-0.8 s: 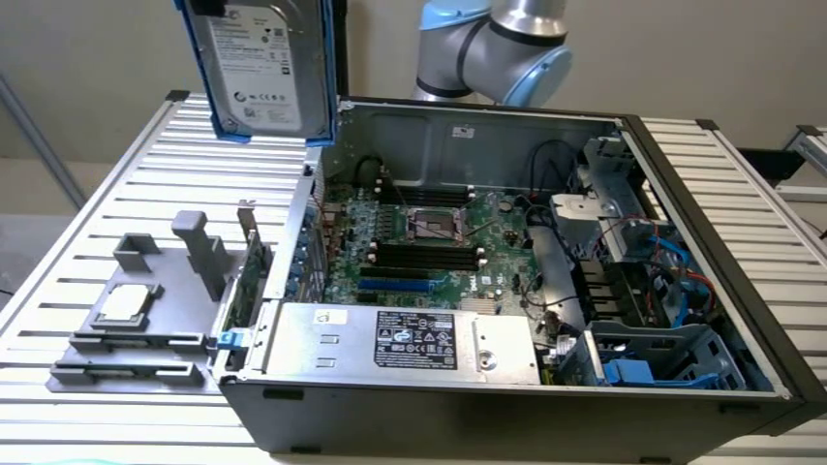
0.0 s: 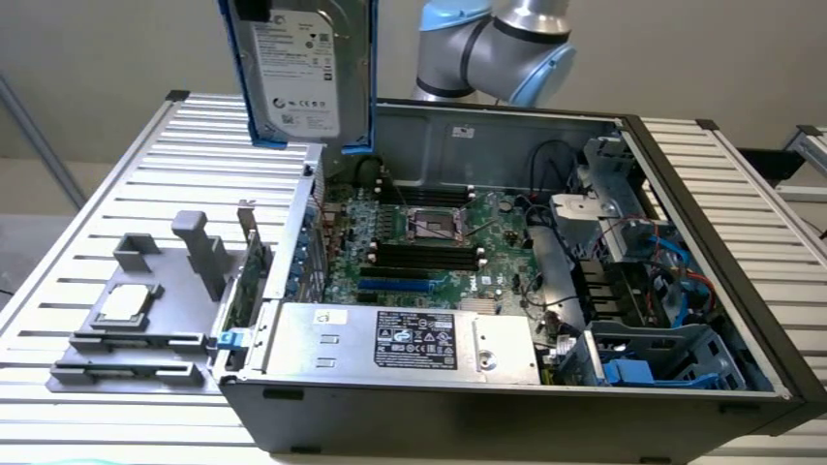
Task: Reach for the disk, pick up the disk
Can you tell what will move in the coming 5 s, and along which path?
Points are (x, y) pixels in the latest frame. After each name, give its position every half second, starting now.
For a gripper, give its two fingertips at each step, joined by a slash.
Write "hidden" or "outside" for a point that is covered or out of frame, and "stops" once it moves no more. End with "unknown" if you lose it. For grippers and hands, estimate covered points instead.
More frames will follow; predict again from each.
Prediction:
hard disk in blue caddy: (306, 59) (334, 65) (363, 70) (393, 76) (421, 81) (454, 89) (487, 95) (518, 102) (550, 108) (581, 114) (611, 123)
robot gripper: (253, 19)/(257, 10) (284, 24)/(287, 15) (314, 29)/(317, 20) (346, 34)/(348, 25) (379, 40)/(380, 31) (413, 46)/(414, 37) (447, 54)/(447, 45) (479, 62)/(478, 53) (511, 70)/(509, 60) (543, 79)/(540, 68) (579, 89)/(575, 79)

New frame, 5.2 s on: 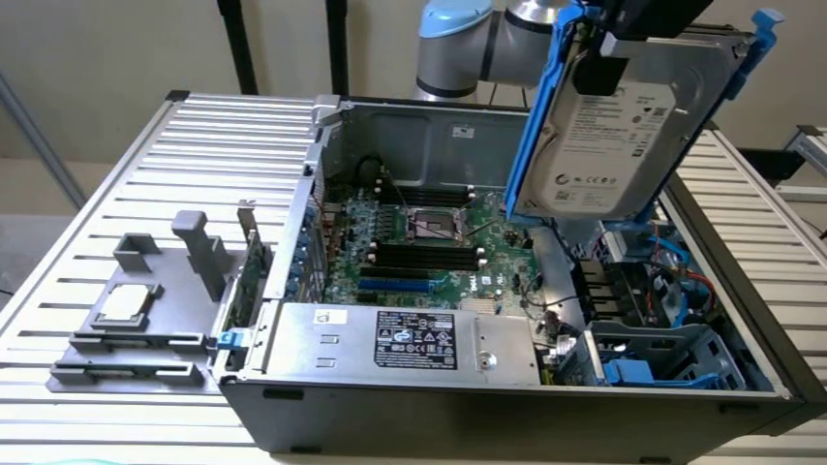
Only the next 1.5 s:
hard disk in blue caddy: (623, 127) (654, 137) (686, 148) (718, 159)
robot gripper: (593, 93)/(589, 83) (632, 104)/(627, 93) (671, 115)/(665, 104) (709, 127)/(703, 115)

